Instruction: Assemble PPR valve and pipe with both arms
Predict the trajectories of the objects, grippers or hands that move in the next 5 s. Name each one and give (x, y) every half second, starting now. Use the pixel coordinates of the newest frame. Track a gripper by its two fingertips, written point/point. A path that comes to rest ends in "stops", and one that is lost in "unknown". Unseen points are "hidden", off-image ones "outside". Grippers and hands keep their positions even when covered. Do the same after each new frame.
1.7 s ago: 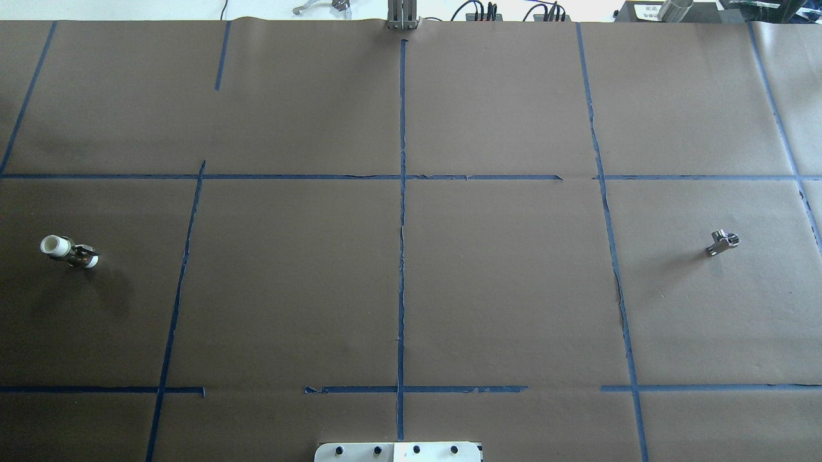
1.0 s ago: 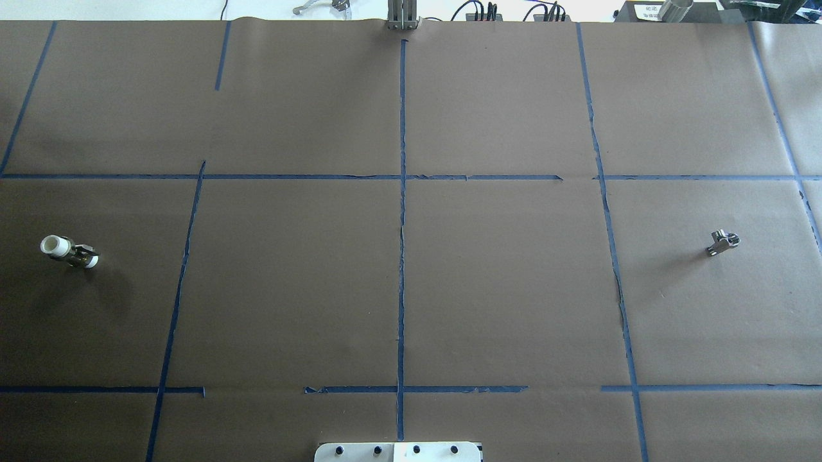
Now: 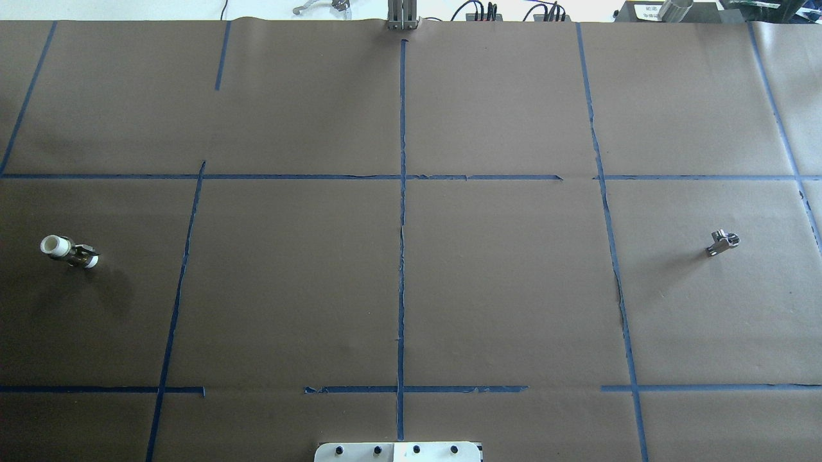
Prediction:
white PPR valve with metal handle: (69, 252) (69, 252) (69, 252) (69, 252) (69, 252) (69, 252) (76, 247) (98, 235) (119, 223) (209, 222) (334, 226)
robot's left gripper: outside outside outside outside/(43, 243) (27, 244)/(75, 251) (33, 240)/(80, 248) (35, 240)/(75, 247) (48, 243)/(68, 246) (91, 217)/(110, 220) (246, 218)/(264, 219) (361, 218)/(380, 218)

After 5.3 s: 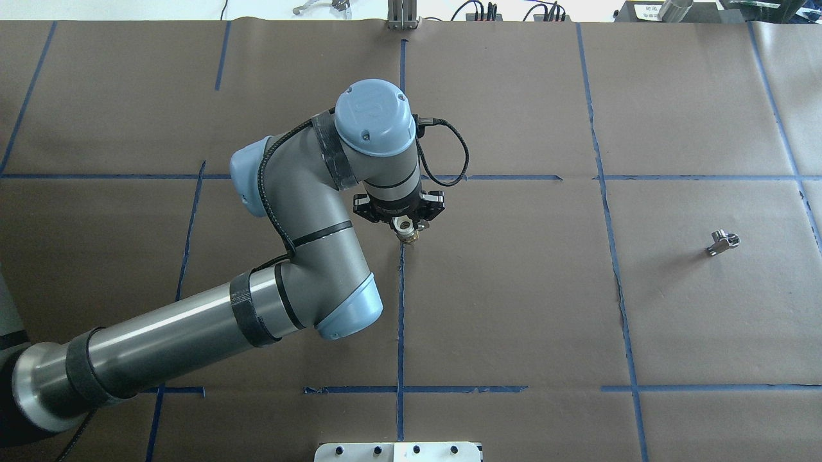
robot's left gripper: (394, 224)/(413, 223) (396, 232)/(415, 231) (394, 233)/(413, 232) (392, 233)/(411, 233) (387, 233)/(412, 233) (376, 228)/(425, 227) (370, 228)/(421, 227) (355, 232)/(407, 231) (352, 232)/(405, 231) (343, 235)/(396, 234) (341, 236)/(394, 235)
robot's right gripper: outside outside outside outside outside outside outside (796, 252)/outside (742, 247)/(784, 247) (714, 249)/(756, 247) (708, 250)/(745, 248)

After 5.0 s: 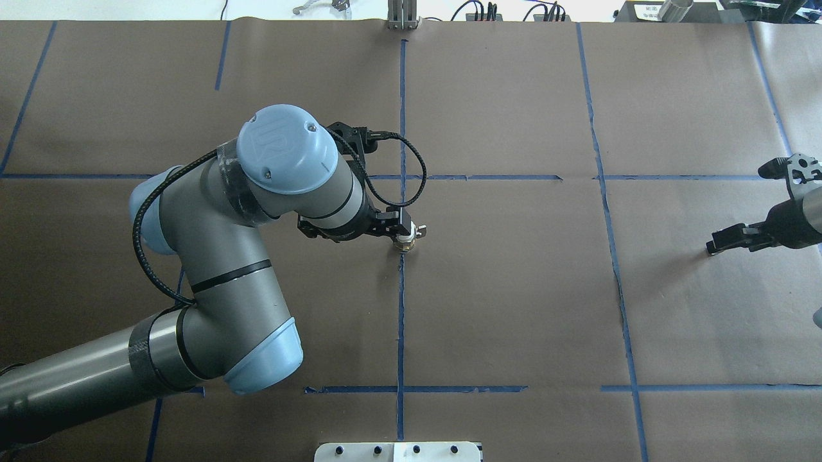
small chrome pipe fitting: (722, 243) (722, 243) (710, 231) (672, 221) (482, 236) (403, 239) (398, 232) (402, 229) stops
robot's left gripper: (341, 236)/(394, 235) (340, 236)/(393, 236) (339, 236)/(392, 236) (320, 241)/(373, 241) (301, 245)/(355, 245) (273, 253)/(327, 253) (259, 258)/(313, 258) stops
robot's right gripper: (708, 250)/(745, 248) (709, 250)/(733, 249) (699, 238)/(711, 238) (607, 225)/(619, 228) (479, 240)/(492, 245) (399, 237)/(414, 244) (386, 227)/(401, 234) (392, 222)/(407, 228) stops

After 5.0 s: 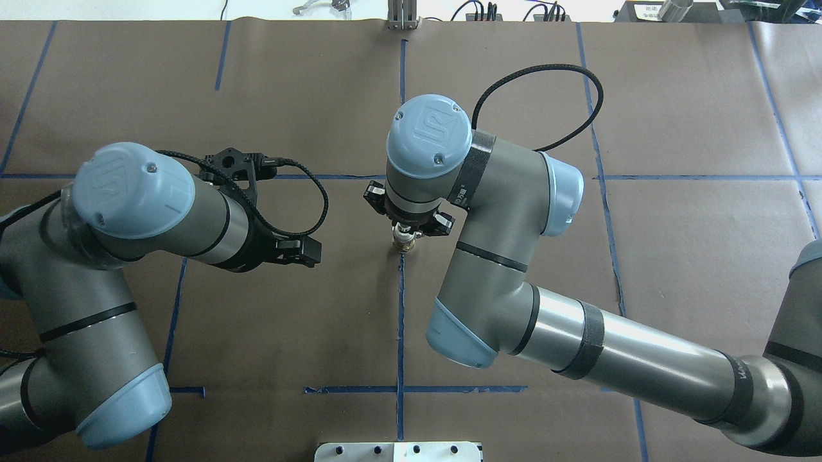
robot's left gripper: (257, 260)/(311, 260) (257, 260)/(311, 260) (256, 258)/(311, 258) (218, 255)/(274, 257) (138, 246)/(195, 253) (36, 226)/(93, 241) outside outside outside outside outside
robot's right gripper: (397, 223)/(411, 230) (391, 221)/(418, 233) (392, 213)/(442, 236) (504, 235)/(559, 253) (650, 240)/(705, 246) (791, 242)/outside outside outside stops

